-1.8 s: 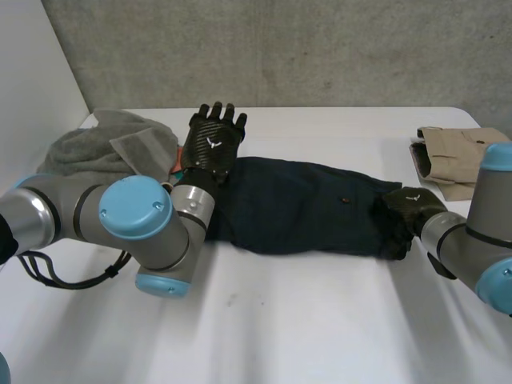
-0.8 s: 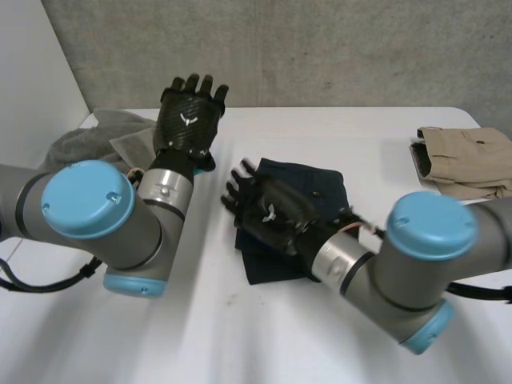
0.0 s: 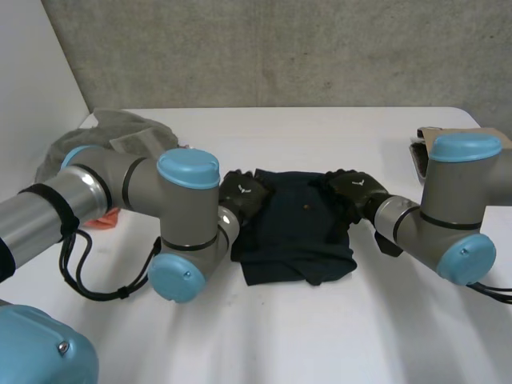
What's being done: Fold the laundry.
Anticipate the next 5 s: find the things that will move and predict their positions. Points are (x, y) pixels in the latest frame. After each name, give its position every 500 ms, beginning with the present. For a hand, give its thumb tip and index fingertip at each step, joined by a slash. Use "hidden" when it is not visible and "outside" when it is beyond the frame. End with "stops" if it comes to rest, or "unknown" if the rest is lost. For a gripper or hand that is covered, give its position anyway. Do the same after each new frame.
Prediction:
dark navy shorts: (294, 226) (294, 226) (290, 218) (305, 204) (392, 168) (463, 140) (470, 149) stops
grey towel: (111, 158) (111, 158) (111, 158) (111, 158) (111, 158) (111, 158) (111, 158) (111, 158) (112, 158) (189, 146) (271, 181)
left robot hand: (254, 228)/(272, 190) (265, 190)/(308, 96) (283, 196)/(337, 109) (297, 198)/(361, 116) (301, 189)/(361, 99) (305, 183)/(364, 86) (314, 181)/(375, 80) (255, 134)/(298, 29) (136, 147)/(150, 92) (202, 156)/(217, 119) (235, 179)/(256, 123)
right robot hand: (333, 239)/(312, 184) (354, 222)/(330, 150) (331, 230)/(313, 178) (331, 227)/(320, 192) (428, 182)/(419, 152) (506, 146)/(498, 120) outside outside (433, 188)/(396, 124) (420, 224)/(392, 146) (426, 222)/(402, 141)

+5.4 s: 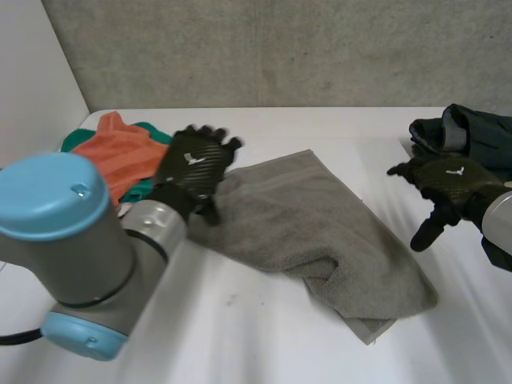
grey towel: (313, 238) (310, 237) (308, 236) (340, 196) (312, 186) (299, 192) (280, 184) (292, 172) (302, 128) (297, 120) (286, 190)
left robot hand: (216, 222)/(240, 142) (200, 224)/(222, 168) (183, 225)/(205, 193) (192, 186)/(210, 158) (212, 201)/(228, 173) (214, 194)/(230, 163) (194, 174)/(209, 142) (171, 120)/(186, 86) (156, 98)/(172, 59) (159, 160)/(178, 115) (163, 236)/(183, 191)
right robot hand: (415, 247)/(389, 172) (388, 285)/(361, 214) (362, 323)/(333, 256) (406, 156)/(392, 118) (371, 182)/(348, 127) (360, 257)/(346, 215) (380, 206)/(367, 177) (440, 126)/(428, 93) (469, 82)/(456, 45) (446, 147)/(433, 109) (432, 233)/(416, 201)

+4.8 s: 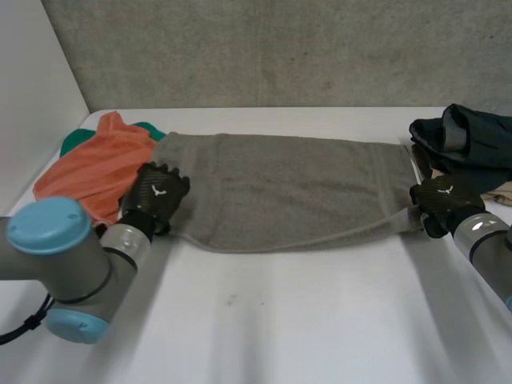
grey towel: (286, 190) (286, 190) (287, 188) (295, 222) (314, 225) (318, 219) (315, 219) (318, 222) (300, 244) (304, 226) (303, 221)
left robot hand: (166, 232)/(187, 186) (159, 242)/(176, 200) (152, 231)/(164, 201) (118, 341)/(154, 295) (136, 282)/(171, 223) (159, 269)/(180, 222) (150, 234)/(162, 202) (158, 238)/(172, 213) (121, 309)/(151, 276) (151, 205)/(169, 172) (162, 208)/(181, 158)
right robot hand: (430, 233)/(414, 201) (435, 235)/(420, 203) (439, 234)/(423, 202) (470, 302)/(440, 271) (477, 261)/(454, 232) (473, 226)/(463, 197) (474, 229)/(462, 199) (469, 238)/(456, 207) (482, 271)/(455, 241) (478, 213)/(460, 183) (467, 229)/(451, 199)

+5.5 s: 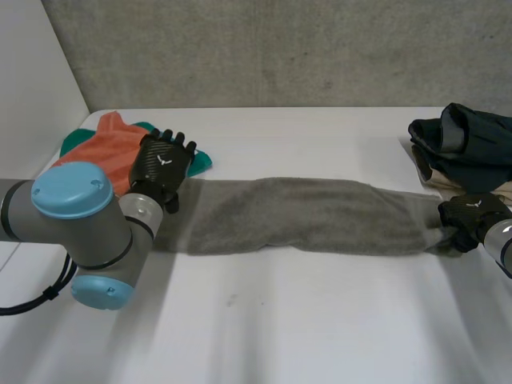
grey towel: (302, 217) (326, 216) (305, 225) (288, 231) (290, 232) (306, 237) (308, 241) (298, 244) (288, 247) (284, 247) (312, 202)
left robot hand: (174, 211)/(193, 144) (163, 209)/(183, 138) (169, 206)/(190, 133) (194, 207)/(219, 133) (205, 212)/(231, 137) (202, 210)/(229, 133) (211, 217)/(238, 141) (228, 232)/(253, 157) (244, 247)/(268, 174) (278, 237)/(323, 161) (290, 213)/(346, 131)
right robot hand: (457, 245)/(442, 215) (387, 184)/(362, 154) (334, 201)/(301, 149) (371, 248)/(345, 198) (390, 268)/(368, 210) (383, 238)/(358, 191) (373, 231)/(347, 188) (357, 248)/(332, 194) (342, 264)/(316, 200) (316, 287)/(287, 220) (335, 244)/(309, 183)

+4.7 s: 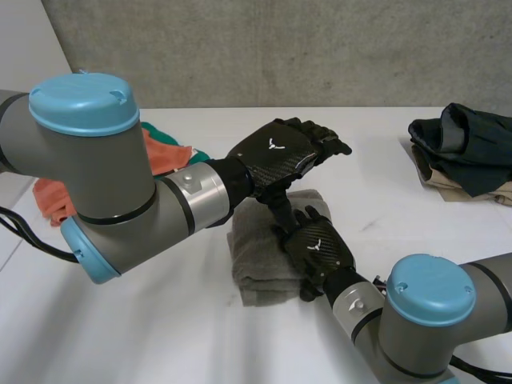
grey towel: (282, 246) (331, 173) (380, 100) (437, 96) (486, 131) stops
orange towel: (106, 170) (106, 170) (106, 170) (106, 170) (106, 170) (106, 170) (106, 170) (138, 154) (215, 182) (294, 240) (290, 236)
left robot hand: (293, 230)/(350, 152) (288, 202)/(343, 118) (283, 174)/(337, 83) (283, 175)/(335, 85) (269, 190)/(317, 107) (193, 185)/(228, 116) (116, 179)/(138, 125) (156, 141)/(171, 103) (239, 145)/(259, 92) (271, 209)/(301, 133) (194, 254)/(221, 203)
right robot hand: (304, 298)/(274, 230) (356, 208)/(333, 152) (407, 118)/(392, 75) outside outside outside (380, 254)/(344, 186) (393, 248)/(360, 177) (411, 243)/(384, 169) (400, 257)/(376, 190) (340, 295)/(312, 246)

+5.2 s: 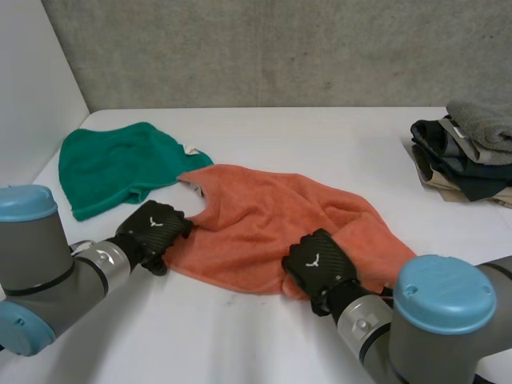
orange towel: (289, 234) (298, 235) (304, 231) (306, 144) (308, 57) (298, 139) (312, 183) (308, 176) (302, 157) (296, 156) (292, 162)
left robot hand: (163, 272)/(189, 231) (170, 264)/(190, 230) (174, 239)/(194, 216) outside outside (163, 169)/(177, 134) (162, 191)/(177, 155) (143, 167)/(156, 133) (100, 147)/(111, 119) (102, 123)/(114, 95) (119, 106)/(132, 76)
right robot hand: (316, 310)/(286, 268) (366, 274)/(339, 231) (370, 269)/(343, 224) outside outside (424, 173)/(405, 137) (421, 251)/(405, 206) (425, 258)/(410, 211) outside outside (466, 98)/(448, 62)

